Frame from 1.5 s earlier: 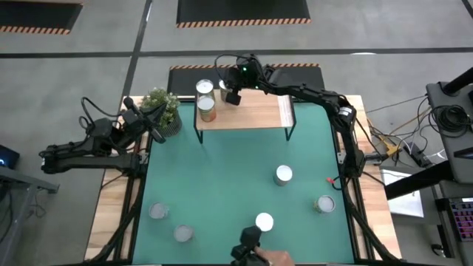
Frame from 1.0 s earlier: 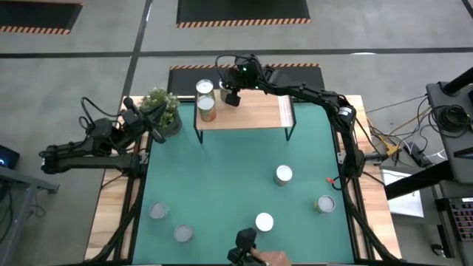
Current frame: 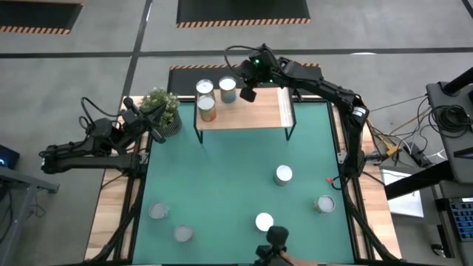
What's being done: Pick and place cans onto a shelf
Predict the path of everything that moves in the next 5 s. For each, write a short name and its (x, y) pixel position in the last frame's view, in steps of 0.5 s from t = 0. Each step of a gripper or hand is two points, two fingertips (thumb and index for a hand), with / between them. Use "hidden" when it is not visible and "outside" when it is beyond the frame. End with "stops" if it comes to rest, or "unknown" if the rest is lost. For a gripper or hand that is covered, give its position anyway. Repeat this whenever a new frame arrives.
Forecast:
hand on the right: (283, 262)/(279, 252) (274, 258)/(270, 247) (265, 253)/(260, 242) (269, 257)/(265, 248) (274, 261)/(270, 254) (278, 265)/(274, 259) outside outside outside outside outside
robot's left gripper: (166, 104)/(166, 104) (166, 104)/(166, 104) (166, 104)/(166, 104) (166, 104)/(166, 104) (166, 104)/(166, 104) (166, 104)/(166, 104) (180, 114)/(180, 114) (193, 116)/(193, 116) (210, 136)/(210, 136) (230, 160)/(230, 160) (233, 208)/(233, 208)
robot's right gripper: (242, 78)/(242, 78) (234, 81)/(234, 81) (230, 81)/(230, 81) (236, 81)/(236, 81) (232, 90)/(232, 90) (236, 93)/(236, 93) (241, 121)/(241, 121) (264, 149)/(264, 149) (273, 150)/(273, 150) (275, 136)/(275, 136) (277, 132)/(277, 132)

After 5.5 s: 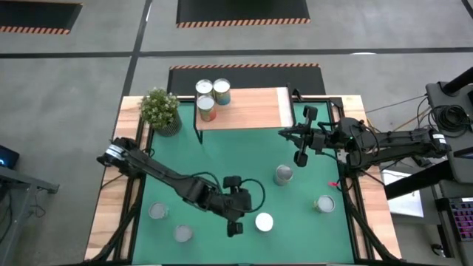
pale-labelled tin can: (264, 222) (264, 222) (264, 223) (264, 224) (262, 216) (259, 194) (253, 162) (242, 112) (238, 106) stops
robot's left gripper: (252, 206)/(252, 208) (264, 205)/(266, 221) (264, 208)/(265, 229) (266, 212)/(265, 234) (265, 215)/(265, 233) (264, 210)/(262, 228) (254, 150)/(256, 167) (239, 101)/(246, 113) (232, 101)/(242, 111) stops
robot's right gripper: (279, 132)/(279, 132) (291, 135)/(291, 135) stops

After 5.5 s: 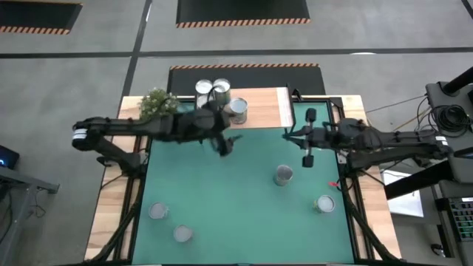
pale-labelled tin can: (238, 111) (238, 111) (239, 110) (238, 108) (233, 108) (229, 109) (226, 108) stops
robot's left gripper: (236, 115)/(242, 133) (212, 120)/(215, 135) (202, 122)/(203, 129) (205, 123)/(206, 129) (205, 124)/(206, 129) (205, 124)/(206, 129) (205, 123)/(206, 129) (205, 123)/(206, 129) (205, 124)/(206, 130) (205, 119)/(207, 123) (209, 85)/(209, 85)
robot's right gripper: (281, 136)/(281, 136) (257, 130)/(257, 130) (241, 121)/(241, 121) (250, 111)/(250, 111) (242, 110)/(242, 110) (239, 111)/(239, 111) (236, 111)/(236, 111) (233, 109)/(233, 109) (236, 111)/(236, 111) (248, 106)/(248, 106) (259, 98)/(259, 98)

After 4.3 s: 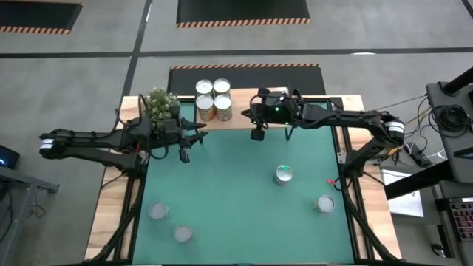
robot's left gripper: (206, 125)/(207, 131) (205, 96)/(205, 97) (208, 72)/(208, 72) (207, 72)/(207, 72) (207, 79)/(207, 79) (207, 83)/(207, 83) (217, 65)/(217, 65) (220, 71)/(220, 71) (221, 80)/(221, 80) (224, 76)/(224, 76) (231, 82)/(231, 82)
robot's right gripper: (242, 112)/(242, 112) (256, 96)/(256, 96) (264, 104)/(264, 104) (271, 110)/(271, 110) stops

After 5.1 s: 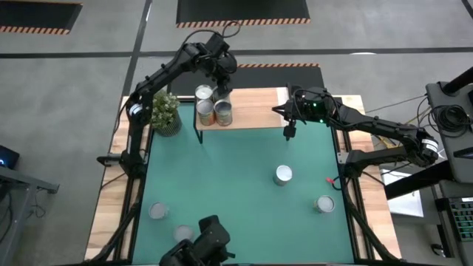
robot's left gripper: (231, 82)/(231, 82) (231, 78)/(231, 78) (207, 77)/(207, 77) (191, 73)/(191, 73) (192, 82)/(192, 82) (199, 87)/(199, 87) (197, 81)/(197, 81) (219, 103)/(219, 103) (225, 168)/(225, 168) (218, 164)/(218, 164) (217, 163)/(217, 163)
robot's right gripper: (272, 109)/(272, 109) (272, 109)/(272, 109) (272, 110)/(272, 110) (272, 110)/(272, 110) (272, 110)/(272, 110) (272, 110)/(272, 110) (272, 110)/(272, 110) (272, 110)/(272, 110) (266, 136)/(266, 136) (278, 159)/(278, 159) (294, 164)/(294, 164)

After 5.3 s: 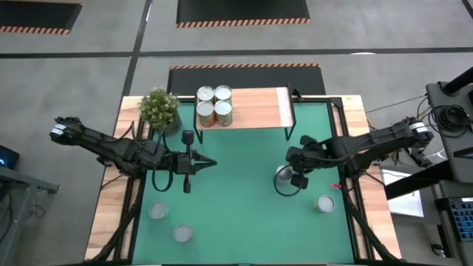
blue and brown tin can: (283, 175) (283, 175) (283, 175) (280, 171) (271, 162) (263, 115) (250, 87) (245, 86) stops
robot's left gripper: (217, 162)/(217, 162) (217, 162)/(217, 162) (217, 162)/(217, 162) (217, 162)/(217, 162) (214, 142)/(214, 142) (207, 124)/(207, 124) (205, 119)/(205, 119) stops
robot's right gripper: (290, 166)/(290, 164) (287, 174)/(290, 159) (285, 184)/(287, 167) (283, 183)/(284, 169) (274, 174)/(277, 160) (268, 113)/(274, 100) (252, 89)/(257, 77) (244, 88)/(249, 76) (245, 92)/(250, 80) (245, 87)/(250, 74) (257, 93)/(260, 84)

